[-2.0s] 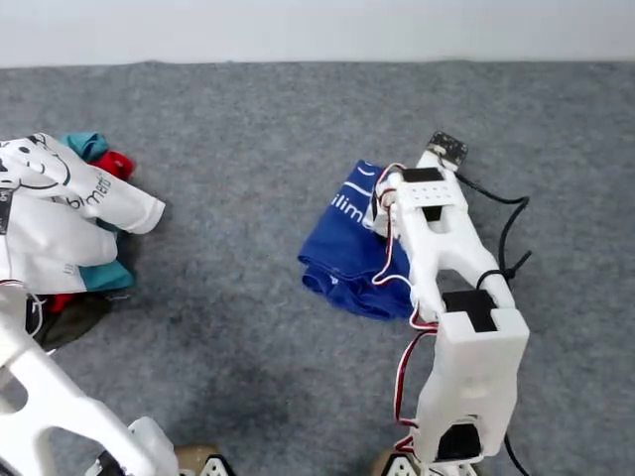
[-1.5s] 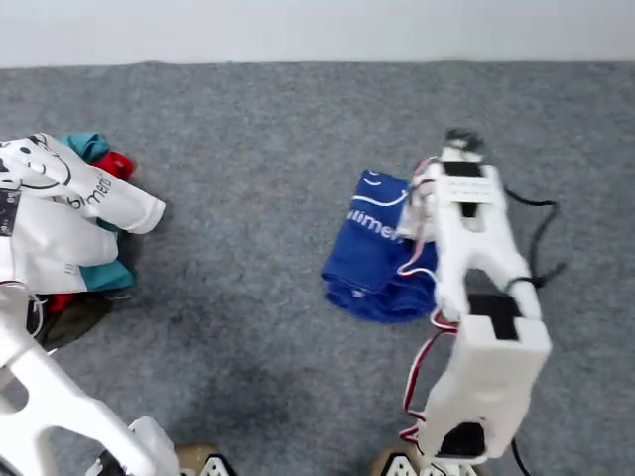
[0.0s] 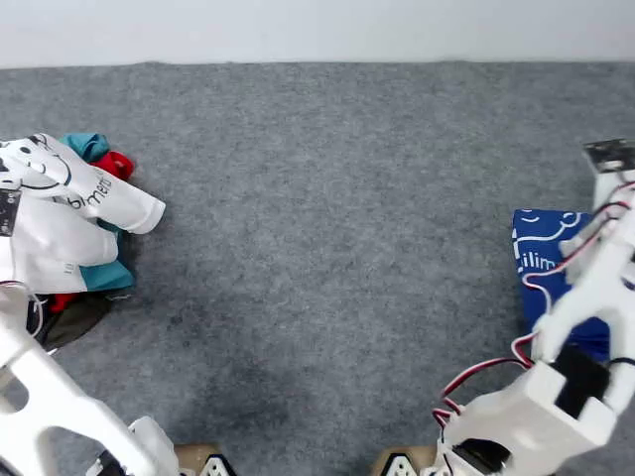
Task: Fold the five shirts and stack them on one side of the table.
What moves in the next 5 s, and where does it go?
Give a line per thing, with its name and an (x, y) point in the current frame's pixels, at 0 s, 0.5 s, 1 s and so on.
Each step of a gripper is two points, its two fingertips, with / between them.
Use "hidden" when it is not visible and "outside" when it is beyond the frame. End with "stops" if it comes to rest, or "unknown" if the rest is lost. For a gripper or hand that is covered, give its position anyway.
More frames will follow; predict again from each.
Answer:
white printed shirt: (62, 211) (62, 211) (62, 211) (62, 211) (62, 211) (62, 211) (62, 211) (62, 211) (62, 211) (63, 201) (79, 188)
left gripper: (3, 282)/(24, 284) (2, 289)/(22, 291) (1, 297)/(20, 298) (4, 308)/(25, 308) (18, 318)/(41, 316) (42, 319)/(67, 317) (33, 280)/(67, 283) (25, 240)/(67, 248) (38, 238)/(54, 244) (52, 203)/(59, 205) (121, 164)/(128, 165)
right gripper: (581, 262)/(589, 262) (573, 272)/(588, 268) (564, 282)/(586, 275) (548, 291)/(573, 289) (536, 298)/(560, 303) (536, 305)/(558, 311) (532, 312)/(552, 317) (528, 319)/(546, 323) stops

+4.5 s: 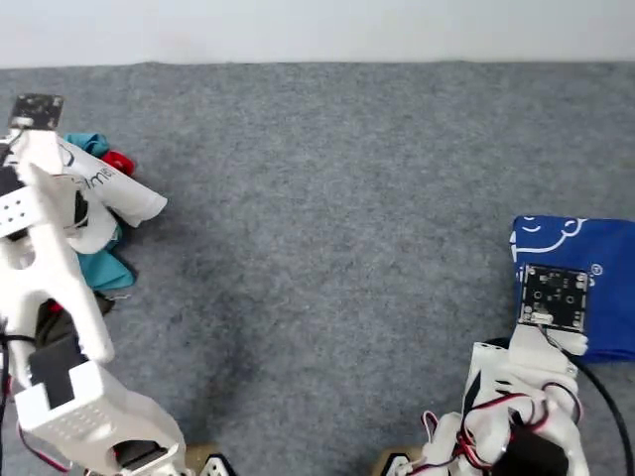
white printed shirt: (63, 201) (79, 188) (150, 203) (220, 217) (276, 228) (276, 228) (276, 228) (276, 228) (277, 226) (275, 224) (263, 226)
left gripper: (52, 203)/(59, 205) (121, 164)/(128, 165) (168, 177)/(177, 181) (215, 190)/(225, 197) (246, 204)/(259, 215) (215, 222)/(235, 241) (184, 240)/(210, 266) (191, 251)/(210, 269) (194, 246)/(201, 251) (174, 219)/(181, 223) (136, 206)/(143, 209)
right gripper: (526, 321)/(542, 324) (526, 321)/(542, 324) (526, 321)/(542, 324) (526, 321)/(542, 324) (524, 322)/(540, 325) (516, 328)/(533, 331) (508, 333)/(526, 336) (508, 333)/(526, 336) (508, 333)/(526, 336) (493, 333)/(512, 333) (456, 331)/(477, 327)

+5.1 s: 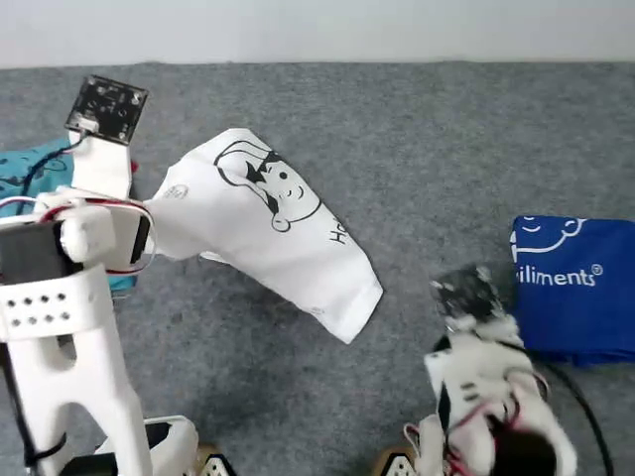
white printed shirt: (261, 226) (258, 228) (256, 230) (256, 230) (256, 230) (256, 216) (265, 199) (297, 241) (311, 270) (314, 259) (321, 237)
left gripper: (129, 203)/(136, 206) (130, 208)/(137, 211) (132, 212)/(139, 215) (132, 212)/(139, 215) (131, 212)/(138, 215) (117, 201)/(124, 203) (44, 130)/(58, 135) (5, 146)/(11, 155) (42, 148)/(50, 161) (113, 108)/(124, 120) (175, 75)/(183, 81)
right gripper: (449, 331)/(470, 325) (382, 333)/(406, 317) (316, 335)/(341, 309) (319, 335)/(345, 311) (331, 327)/(338, 321) (361, 250)/(367, 244) (450, 137)/(460, 128) (567, 147)/(581, 140) (591, 171)/(604, 164) (539, 149)/(549, 142) (492, 121)/(501, 115)

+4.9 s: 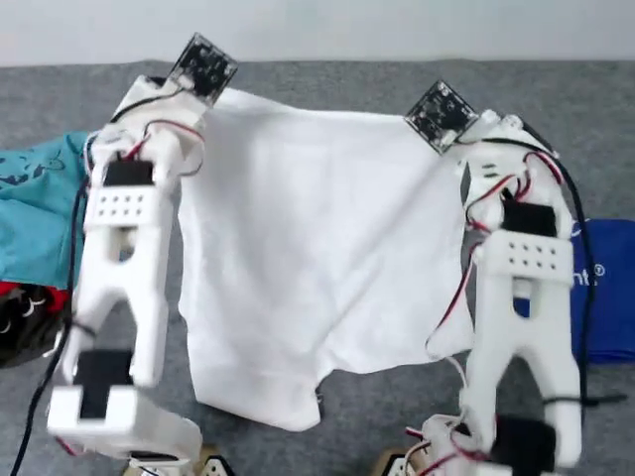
white printed shirt: (319, 248) (329, 207) (340, 188) (348, 199) (346, 230) (344, 246) (343, 255) stops
left gripper: (171, 83)/(179, 89) (189, 52)/(197, 58) (209, 34)/(217, 40) (223, 62)/(231, 68) (216, 152)/(223, 157) (219, 232)/(226, 238) (227, 282)/(237, 295) (227, 273)/(247, 292) (225, 239)/(246, 253) (230, 218)/(250, 225) (184, 223)/(203, 228)
right gripper: (495, 132)/(504, 126) (489, 88)/(498, 82) (503, 65)/(512, 59) (506, 94)/(513, 88) (492, 178)/(499, 172) (497, 223)/(504, 218) (503, 240)/(516, 233) (503, 234)/(526, 222) (489, 217)/(513, 206) (446, 214)/(470, 204) (403, 233)/(422, 218)

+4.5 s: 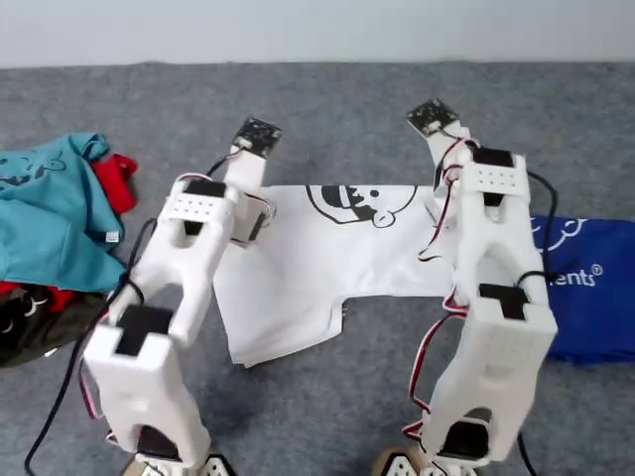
left gripper: (230, 218)/(250, 225) (184, 223)/(203, 228) (139, 229)/(156, 231) (106, 247)/(123, 246) (101, 278)/(117, 273) (81, 281)/(95, 273) (67, 282)/(79, 275) stops
right gripper: (446, 214)/(470, 204) (403, 233)/(422, 218) (359, 251)/(374, 233) (307, 281)/(317, 258) (265, 332)/(270, 306) (256, 353)/(260, 327) (256, 354)/(259, 333) (255, 342)/(257, 335) (251, 307)/(254, 300) (256, 278)/(262, 268) (262, 248)/(271, 236)

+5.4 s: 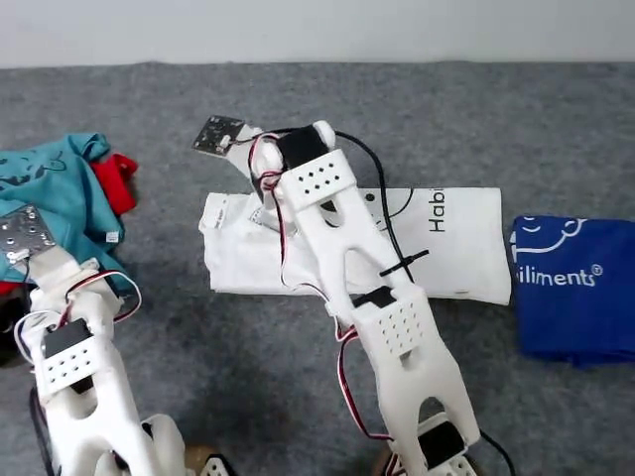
white printed shirt: (354, 244) (354, 244) (354, 244) (354, 244) (354, 244) (354, 244) (348, 243) (342, 242) (323, 241) (299, 240) (284, 242)
right gripper: (266, 224)/(278, 210) (284, 244)/(296, 226) (346, 229)/(364, 216) (409, 214)/(433, 206) (464, 240)/(492, 238) (478, 246)/(500, 246) (462, 230)/(478, 229) (445, 215)/(455, 213) (389, 202)/(396, 199) (310, 204)/(316, 199) (254, 210)/(261, 204)

